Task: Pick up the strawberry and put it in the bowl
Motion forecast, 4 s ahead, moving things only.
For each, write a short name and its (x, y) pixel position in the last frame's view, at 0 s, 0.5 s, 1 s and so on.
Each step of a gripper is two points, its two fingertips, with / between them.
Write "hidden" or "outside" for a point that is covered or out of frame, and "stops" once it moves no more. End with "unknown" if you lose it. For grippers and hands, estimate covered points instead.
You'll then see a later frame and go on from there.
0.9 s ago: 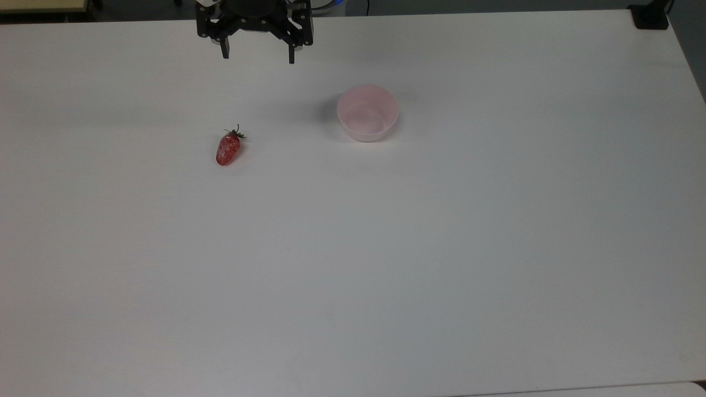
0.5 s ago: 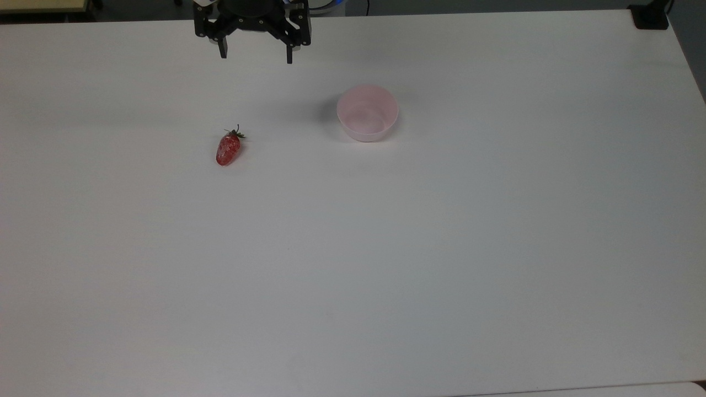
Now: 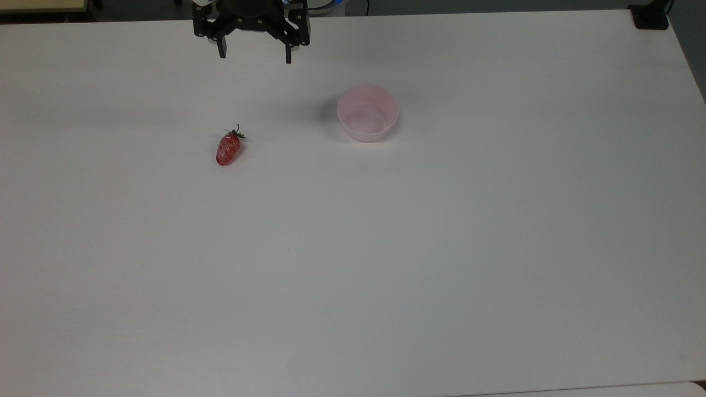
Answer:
red strawberry: (229, 147) (229, 147) (229, 147) (229, 147) (227, 147) (228, 121) (277, 86) (354, 93) (364, 119)
gripper: (226, 54)/(285, 58) (208, 66)/(264, 73) (198, 127)/(245, 135) (206, 147)/(246, 160) (221, 156)/(238, 162) (215, 140)/(233, 145) (274, 93)/(296, 95) (351, 98)/(370, 96) (354, 115)/(387, 110)

